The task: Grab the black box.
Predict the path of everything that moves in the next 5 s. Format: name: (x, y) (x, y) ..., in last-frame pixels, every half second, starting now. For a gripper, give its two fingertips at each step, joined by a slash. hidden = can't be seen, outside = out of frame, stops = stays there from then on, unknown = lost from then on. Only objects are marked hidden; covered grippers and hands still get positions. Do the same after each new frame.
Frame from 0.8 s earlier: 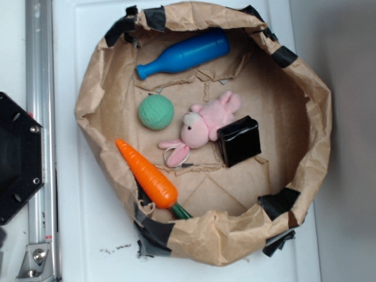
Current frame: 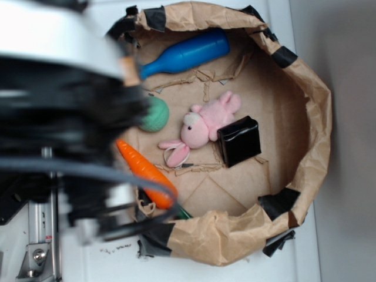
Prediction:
black box: (239, 142) (239, 142) (239, 142) (239, 142) (239, 142) hidden hidden hidden (244, 127) stops
pink plush bunny: (202, 126) (202, 126) (202, 126) (202, 126) (202, 126) (205, 127) (209, 129) (213, 131) (203, 129) (197, 127) (197, 127)
black robot gripper: (129, 72)/(56, 88) (179, 82)/(115, 87) (230, 93)/(173, 86) (236, 97)/(185, 87) (231, 98)/(181, 91) (244, 114)/(195, 106) (254, 138)/(206, 126) (244, 136)/(216, 128) (241, 116)/(202, 103) (235, 85)/(181, 70) (253, 97)/(197, 79)

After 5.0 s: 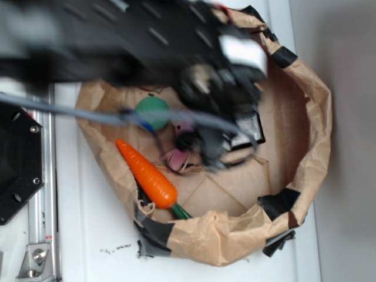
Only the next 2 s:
pink plush bunny: (197, 127) (197, 127) (197, 127) (185, 127) (179, 126)
green ball: (152, 113) (152, 113) (152, 113) (142, 116) (135, 118)
black robot gripper: (253, 97)/(197, 79) (272, 114)/(221, 109) (276, 120)/(232, 118) (252, 120)/(216, 116) (238, 120)/(206, 115)

